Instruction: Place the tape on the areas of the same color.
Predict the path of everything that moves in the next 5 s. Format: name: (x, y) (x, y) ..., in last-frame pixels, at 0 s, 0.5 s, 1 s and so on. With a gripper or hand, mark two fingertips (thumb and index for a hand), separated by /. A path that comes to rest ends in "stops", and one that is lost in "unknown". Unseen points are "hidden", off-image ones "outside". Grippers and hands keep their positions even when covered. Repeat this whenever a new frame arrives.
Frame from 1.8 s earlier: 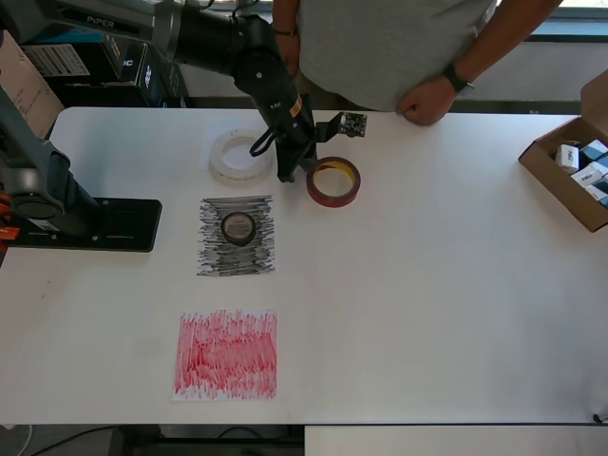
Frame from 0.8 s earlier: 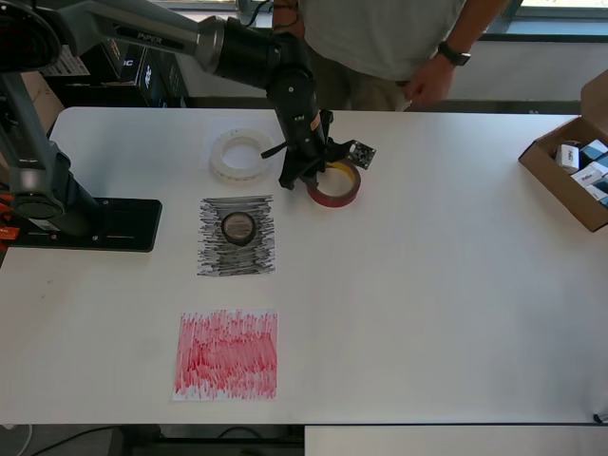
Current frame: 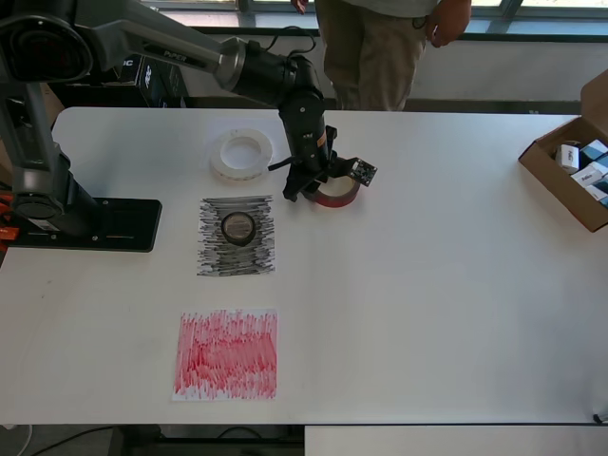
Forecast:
red tape roll: (333, 181) (333, 182) (332, 182) (329, 177) (339, 177) (313, 227) (275, 303) (244, 334) (220, 369) (222, 361) (224, 353)
human hand on the left: (306, 5)/(302, 14) (319, 14)/(316, 25) (327, 16)/(324, 28) (342, 47)/(336, 57) (348, 52)/(343, 64) (343, 54)/(337, 66) (303, 68)/(298, 80) (218, 88)/(217, 97) (200, 100)/(199, 109) (199, 101)/(196, 111) (197, 103)/(194, 113)
human hand on the right: (428, 35)/(434, 46) (415, 38)/(421, 48) (439, 65)/(446, 73) (474, 97)/(478, 105) (490, 105)/(495, 114) (464, 109)/(470, 117) (458, 102)/(463, 111) (384, 65)/(391, 72) (354, 39)/(362, 47) (352, 38)/(359, 46) (349, 37)/(357, 46)
robot's right gripper: (319, 181)/(313, 192) (322, 184)/(316, 195) (320, 188)/(316, 195) (320, 188)/(318, 192) (329, 193)/(327, 198) (303, 247)/(301, 253) (267, 325)/(266, 332) (247, 359)/(247, 366) (231, 391)/(234, 397) (244, 367)/(248, 372) (242, 364)/(245, 369)

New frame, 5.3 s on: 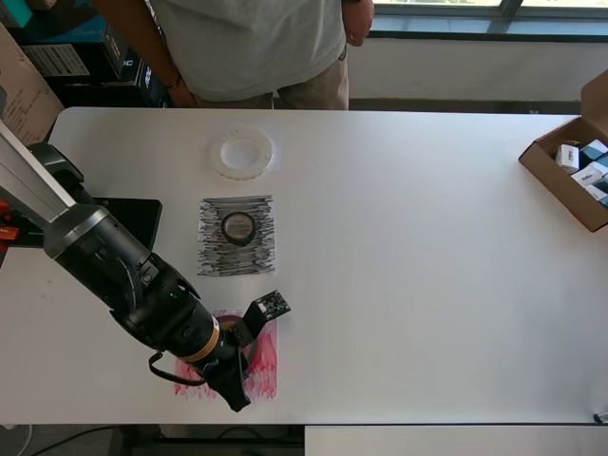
human hand on the left: (197, 104)/(193, 114) (197, 103)/(194, 113) (215, 92)/(212, 102) (241, 72)/(238, 83) (253, 70)/(250, 82) (258, 75)/(254, 86) (256, 77)/(252, 88) (258, 77)/(254, 88) (260, 80)/(256, 91) stops
human hand on the right: (348, 37)/(355, 46) (356, 53)/(362, 61) (372, 68)/(377, 76) (392, 81)/(396, 89) (403, 81)/(406, 88) (406, 75)/(409, 81) (406, 79)/(409, 86) (407, 84)/(412, 92) (410, 84)/(415, 91) stops
robot's right gripper: (238, 369)/(241, 375) (237, 364)/(240, 370) (237, 364)/(240, 369) (247, 379)/(250, 385) (242, 373)/(248, 385) (245, 369)/(256, 388) (259, 342)/(264, 364) (297, 103)/(303, 108) (229, 80)/(235, 81) (178, 85)/(178, 85) (142, 110)/(141, 110)

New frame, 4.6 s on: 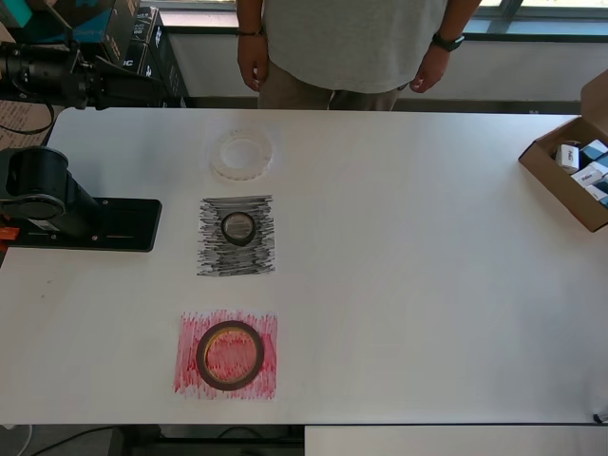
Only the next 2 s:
robot's right gripper: (162, 89)/(162, 89) (142, 114)/(142, 114) (156, 138)/(156, 138) (156, 147)/(156, 147) (166, 167)/(166, 167)

